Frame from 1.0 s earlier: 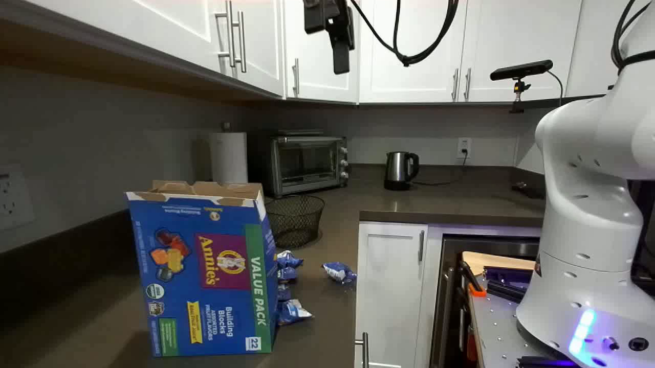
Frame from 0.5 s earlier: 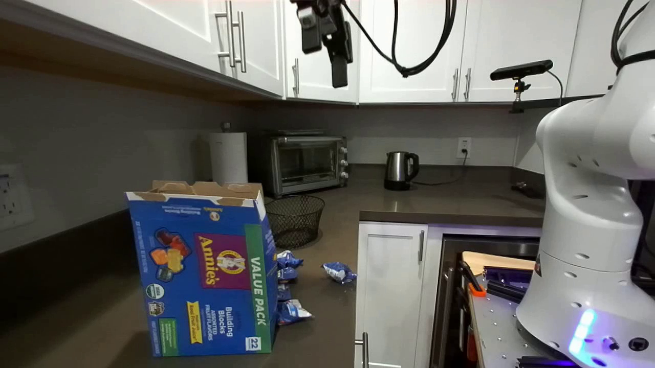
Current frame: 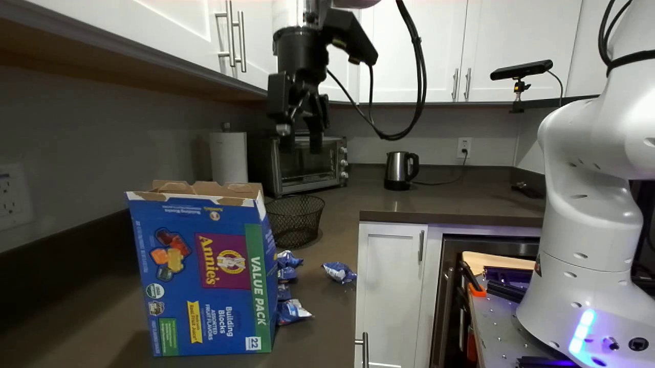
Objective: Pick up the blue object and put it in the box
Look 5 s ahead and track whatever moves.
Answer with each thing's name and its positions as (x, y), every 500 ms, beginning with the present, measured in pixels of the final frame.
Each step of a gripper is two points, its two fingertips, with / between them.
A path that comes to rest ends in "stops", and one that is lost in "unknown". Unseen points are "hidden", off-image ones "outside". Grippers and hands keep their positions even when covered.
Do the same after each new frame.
blue snack pouch: (339, 272) (339, 272) (339, 272) (339, 272) (339, 272) (339, 272) (340, 271) (342, 263) (337, 243) (322, 212) (302, 182)
gripper: (316, 154)/(289, 154) (320, 193)/(295, 202) (326, 200)/(302, 210) (335, 225)/(313, 240) (338, 241)/(316, 258) (344, 259)/(324, 278) (346, 273)/(332, 287) (337, 273)/(333, 277) (332, 249)/(330, 251) (312, 218)/(310, 220) (289, 187)/(286, 188)

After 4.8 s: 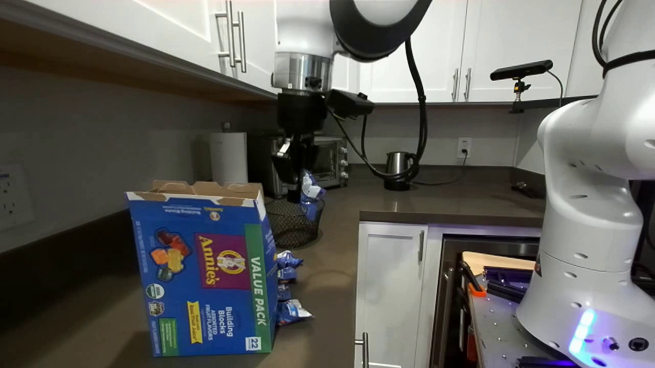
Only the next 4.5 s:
blue snack pouch: (310, 194) (291, 165) (275, 155) (258, 147) (241, 150) (225, 154) (225, 166) hidden hidden hidden
gripper: (296, 200)/(294, 202) (275, 170)/(273, 171) (257, 155)/(255, 157) (238, 148)/(236, 150) (210, 139)/(207, 141) (202, 152)/(200, 153) (201, 167)/(199, 168) (200, 174)/(194, 179) (206, 167)/(189, 182) (219, 165)/(196, 184)

